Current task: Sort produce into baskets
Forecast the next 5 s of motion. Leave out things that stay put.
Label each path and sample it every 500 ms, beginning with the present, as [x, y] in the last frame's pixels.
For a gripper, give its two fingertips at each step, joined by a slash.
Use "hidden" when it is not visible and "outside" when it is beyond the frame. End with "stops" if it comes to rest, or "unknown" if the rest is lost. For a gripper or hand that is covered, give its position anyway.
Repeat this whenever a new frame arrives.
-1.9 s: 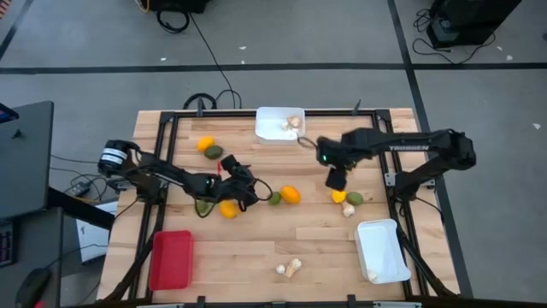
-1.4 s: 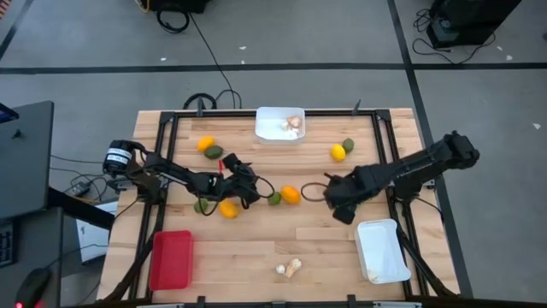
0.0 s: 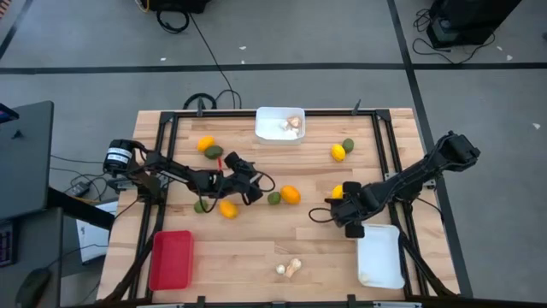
garlic bulb with stem: hidden hidden [306, 181] [288, 135] hidden [283, 124] stops
robot's left gripper: [255, 163]/[263, 175] [254, 164]/[261, 175] [256, 166]/[262, 178] [252, 174]/[257, 187] [248, 176]/[253, 189] [250, 173]/[255, 186] [267, 207]/[266, 222] [276, 241]/[271, 256] [282, 264]/[275, 279] [284, 261]/[278, 276] [284, 266]/[281, 273]
robot's right gripper: [346, 219]/[345, 207] [346, 218]/[346, 215] [309, 193]/[309, 190] [286, 137]/[287, 134] [288, 124]/[292, 118] [286, 127]/[292, 117] [302, 158]/[307, 147] [301, 198]/[306, 186] [302, 217]/[307, 205] stops

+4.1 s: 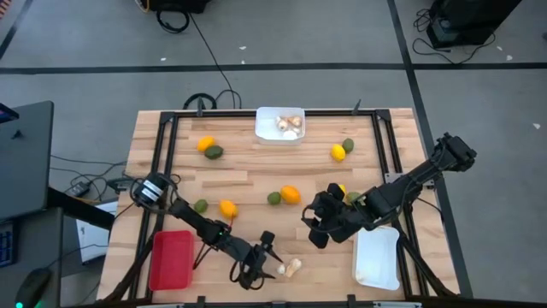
small garlic bulb: [280, 269] [280, 269] [282, 267] [286, 243] [289, 226] [290, 223] [291, 222] [291, 175] [307, 121] [294, 119] [291, 121]
robot's left gripper: [283, 263]/[276, 278] [285, 262]/[279, 277] [283, 267]/[282, 271] [289, 238]/[289, 243] [290, 219]/[291, 224] [294, 217]/[295, 222] [292, 218]/[294, 228] [286, 204]/[290, 217] [289, 192]/[293, 205] [274, 168]/[278, 180] [268, 170]/[272, 182]
robot's right gripper: [302, 219]/[307, 207] [302, 220]/[307, 208] [302, 220]/[307, 207] [295, 226]/[300, 215] [292, 228]/[296, 218] [292, 226]/[294, 221] [292, 224]/[293, 223] [293, 177]/[293, 177] [301, 128]/[301, 128] [294, 125]/[294, 125] [293, 122]/[297, 117]

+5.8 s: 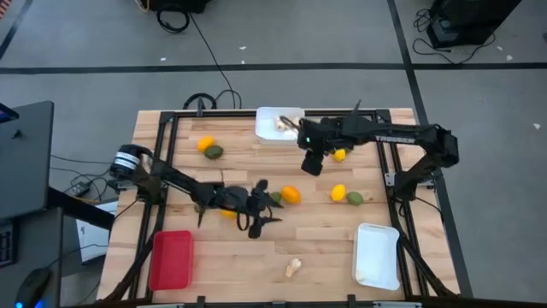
elongated garlic bulb: [293, 267] [293, 267] [294, 267] [297, 268] [304, 271] [308, 272] [311, 267] [310, 243] [306, 223] [304, 215] [304, 206]
robot's left gripper: [284, 209]/[282, 220] [295, 239]/[290, 254] [296, 253]/[287, 270] [300, 261]/[290, 276] [303, 260]/[294, 275] [313, 263]/[304, 279] [318, 264]/[311, 276] [317, 245]/[316, 249] [309, 220]/[309, 225] stops
robot's right gripper: [308, 156]/[312, 148] [317, 178]/[321, 169] [323, 199]/[328, 191] [327, 214]/[333, 207] [329, 216]/[334, 208] [328, 216]/[334, 208] [329, 220]/[335, 212] [328, 228]/[334, 219] [314, 230]/[320, 219] [303, 224]/[310, 211] [305, 220]/[307, 215]

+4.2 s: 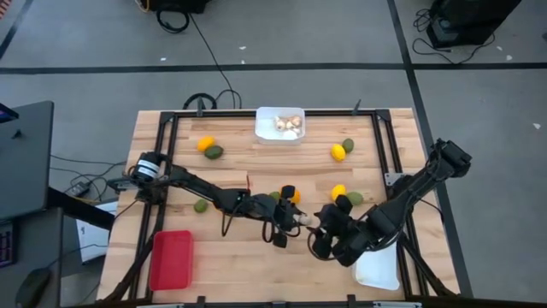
elongated garlic bulb: [304, 220] [304, 211] [304, 203] [303, 179] [288, 126] [286, 121] stops
robot's left gripper: [309, 217]/[309, 223] [309, 217]/[308, 222] [309, 211]/[307, 222] [300, 182]/[299, 200] [270, 163]/[272, 179] [257, 155]/[262, 169] [253, 148]/[259, 160] [255, 155]/[261, 167] [258, 156]/[264, 168] [260, 150]/[266, 162] [258, 145]/[265, 156]
robot's right gripper: [307, 227]/[315, 214] [303, 222]/[309, 211] [306, 217]/[307, 215] [311, 180]/[312, 179] [296, 133]/[297, 132] [292, 117]/[294, 115] [289, 119]/[297, 110] [289, 142]/[296, 130] [296, 160]/[302, 148] [300, 160]/[305, 150] [339, 152]/[346, 142]

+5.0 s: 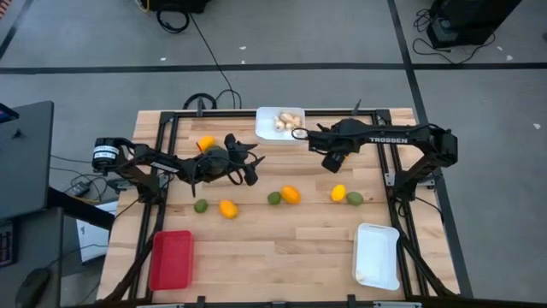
yellow lemon: [338, 152] [338, 152] [338, 152] [337, 152] [337, 152] [333, 152] [325, 154] [289, 155] [256, 169] [222, 196] [204, 207]
robot's left gripper: [258, 145]/[265, 156] [258, 147]/[264, 158] [257, 148]/[263, 159] [257, 149]/[263, 159] [257, 149]/[263, 159] [258, 152]/[264, 163] [258, 152]/[264, 163] [258, 149]/[264, 160] [222, 135]/[228, 147] [215, 128]/[222, 141] [212, 126]/[220, 137]
robot's right gripper: [339, 152]/[346, 142] [333, 153]/[341, 146] [335, 154]/[343, 147] [335, 157]/[343, 150] [329, 157]/[337, 150] [325, 159]/[335, 151] [324, 157]/[330, 153] [288, 160]/[292, 154] [256, 175]/[258, 167] [222, 204]/[220, 195] [207, 213]/[205, 204]

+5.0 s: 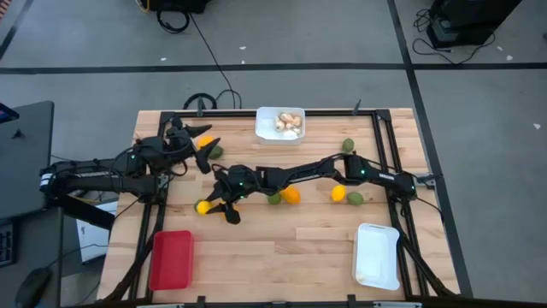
yellow lemon: [204, 207] [195, 223] [195, 217] [194, 206] [194, 195] [192, 189] [186, 200] [181, 211] hidden hidden [178, 243]
robot's left gripper: [212, 126]/[220, 137] [212, 125]/[220, 136] [217, 141]/[223, 152] [206, 170]/[208, 181] [190, 183]/[195, 194] [188, 186]/[194, 199] [191, 180]/[196, 192] [176, 202]/[179, 208] [171, 240]/[174, 247] [167, 239]/[173, 251] [171, 202]/[180, 217]
robot's right gripper: [207, 213]/[205, 204] [199, 230]/[195, 221] [197, 221]/[194, 211] [199, 194]/[198, 186] [199, 198]/[197, 190] [196, 192]/[195, 183] [197, 192]/[195, 183] [208, 198]/[206, 185] [210, 190]/[211, 175] [217, 188]/[217, 172] [220, 193]/[220, 176]

